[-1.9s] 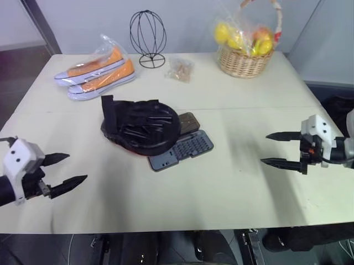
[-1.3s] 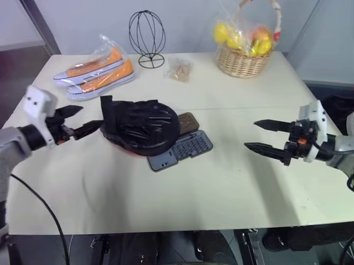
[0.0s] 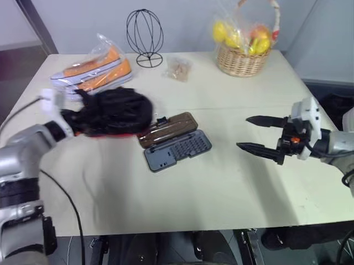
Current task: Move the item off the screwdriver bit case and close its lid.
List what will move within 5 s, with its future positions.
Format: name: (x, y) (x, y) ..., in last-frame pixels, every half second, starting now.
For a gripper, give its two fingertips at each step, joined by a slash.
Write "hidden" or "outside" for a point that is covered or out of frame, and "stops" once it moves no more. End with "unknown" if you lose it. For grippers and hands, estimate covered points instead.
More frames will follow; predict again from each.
black and red boxing mitt: (114, 113) (79, 124) (69, 138) (60, 147) (51, 153) (55, 156) stops
screwdriver bit case: (175, 141) (175, 141) (175, 141) (175, 141) (175, 141) (175, 141) (175, 141) (175, 141) (178, 150) (180, 158) (181, 165)
left gripper: (100, 109)/(103, 116) (64, 114)/(72, 127) (55, 115)/(69, 137) (29, 128)/(36, 138) outside outside (32, 97)/(36, 99) (136, 105)/(147, 119) (148, 118)/(152, 129) (160, 130)/(157, 139) (170, 140)/(161, 147)
right gripper: (246, 119)/(236, 144) (244, 122)/(236, 148) (244, 125)/(239, 151) (242, 121)/(236, 147) (240, 120)/(234, 146) (238, 118)/(232, 142) (242, 121)/(237, 147) (239, 119)/(233, 148) (243, 124)/(237, 152) (247, 128)/(242, 157) (249, 135)/(244, 163)

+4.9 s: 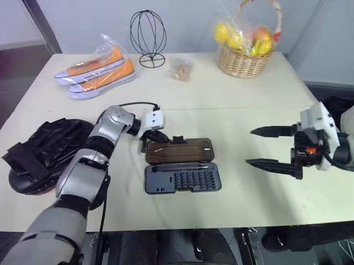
left gripper: (170, 140)/(161, 147) (165, 123)/(162, 137) (159, 137)/(160, 150) (157, 178)/(157, 181) (161, 179)/(161, 181) (162, 179)/(162, 182) (163, 179)/(162, 182) (163, 179)/(162, 182) (163, 174)/(164, 187) (152, 115)/(159, 127) (153, 111)/(156, 115)
right gripper: (250, 132)/(245, 161) (247, 133)/(242, 162) (234, 129)/(230, 156) (213, 125)/(209, 148) (202, 127)/(199, 148) (196, 132)/(194, 144) (194, 137)/(194, 139) (196, 133)/(197, 136) (200, 130)/(201, 133) stops

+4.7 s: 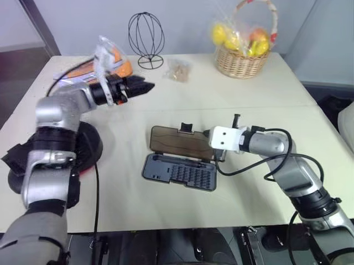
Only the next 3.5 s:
screwdriver bit case: (180, 158) (181, 158) (181, 159) (182, 162) (181, 171) stops
left gripper: (145, 78)/(155, 85) (157, 123)/(158, 126) (164, 129)/(164, 132) (168, 135)/(169, 138) (167, 152)/(167, 155) (176, 142)/(176, 145) (179, 149)/(178, 151) (180, 150)/(179, 153)
right gripper: (203, 132)/(204, 134) (201, 130)/(202, 133) (204, 127)/(202, 135) (218, 122)/(213, 147) (230, 158)/(224, 181) (199, 189)/(198, 196) (183, 188)/(184, 193) (184, 185)/(184, 193)

